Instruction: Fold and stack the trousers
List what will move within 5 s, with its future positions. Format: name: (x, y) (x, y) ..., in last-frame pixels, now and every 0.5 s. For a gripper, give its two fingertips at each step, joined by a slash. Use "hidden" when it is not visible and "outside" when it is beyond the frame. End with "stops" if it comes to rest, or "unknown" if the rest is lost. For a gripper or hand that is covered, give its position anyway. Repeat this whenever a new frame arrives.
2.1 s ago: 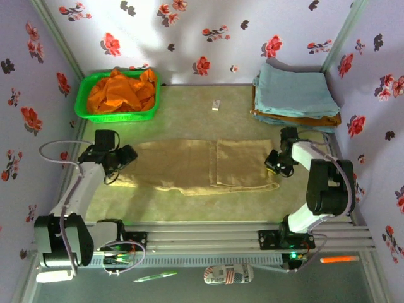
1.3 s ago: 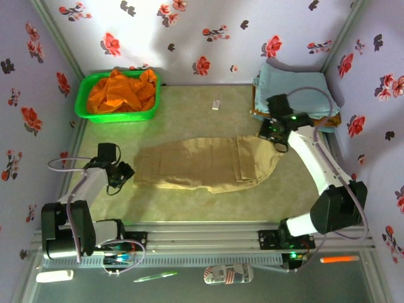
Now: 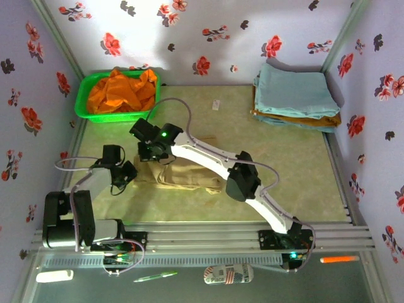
stack of folded blue and brown clothes: (295, 99) (295, 99) (295, 99) (295, 99) (295, 99) (295, 99) (295, 101) (278, 112) (266, 121) stops
robot's left gripper: (134, 176)/(134, 176) (115, 176)/(122, 166) (140, 166)/(147, 160) (135, 177)/(143, 169) (130, 178)/(142, 167) (130, 177)/(141, 166) (129, 173)/(140, 162) (129, 172)/(140, 162) (128, 179)/(144, 165) (134, 180)/(147, 171) (140, 173)/(141, 173)
robot's right gripper: (146, 157)/(149, 157) (165, 138)/(179, 141) (210, 173)/(211, 173) (213, 167)/(224, 172) (249, 119)/(266, 125) (258, 116)/(267, 119) (261, 121)/(262, 121) (249, 138)/(250, 139) (224, 145)/(238, 147) (214, 169)/(226, 172) (213, 174)/(213, 174)

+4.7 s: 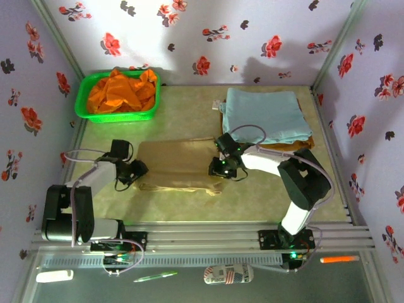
khaki trousers: (179, 165) (178, 165) (181, 151) (221, 134) (260, 117) (267, 119) (266, 121) (266, 121) (266, 120) (264, 117) (261, 112)
robot's left gripper: (137, 178)/(145, 171) (138, 171)/(140, 171) (141, 146)/(142, 145) (184, 88)/(186, 87) (234, 97)/(235, 97) (218, 125)/(232, 122) (218, 95)/(236, 93) (229, 108)/(236, 109) (233, 108)/(235, 108) (229, 107)/(231, 107) (226, 101)/(228, 102)
robot's right gripper: (211, 174)/(217, 176) (213, 168)/(214, 168) (218, 146)/(218, 146) (263, 94)/(263, 94) (312, 101)/(312, 101) (298, 128)/(306, 138) (305, 111)/(315, 122) (300, 113)/(303, 116) (305, 107)/(305, 108) (302, 97)/(303, 97) (299, 88)/(299, 88)

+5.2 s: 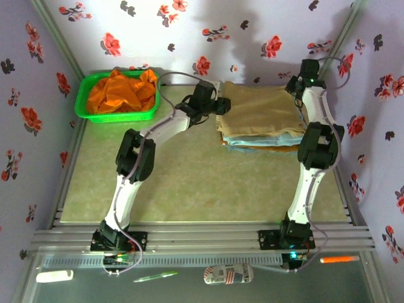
khaki trousers: (260, 110) (259, 110) (259, 110) (267, 105) (287, 93) (288, 93) (287, 90) (286, 87) stops
stack of folded blue and brown clothes: (266, 121) (266, 121) (266, 121) (272, 117) (292, 106) (292, 105) (291, 103) (290, 100) stops
robot's left gripper: (221, 103)/(228, 103) (206, 112)/(224, 111) (158, 137)/(177, 131) (133, 160)/(151, 152) (137, 162)/(155, 153) (136, 161)/(154, 152) (135, 159)/(154, 150) (135, 158)/(154, 149) (114, 154)/(137, 145) (112, 155)/(137, 155) (105, 150)/(128, 146)
robot's right gripper: (291, 88)/(298, 92) (286, 95)/(297, 101) (225, 144)/(240, 148) (232, 138)/(244, 146) (253, 125)/(265, 132) (285, 148)/(296, 159) (296, 134)/(307, 142) (293, 126)/(304, 133) (272, 133)/(289, 143) (264, 140)/(286, 146) (267, 142)/(289, 144)

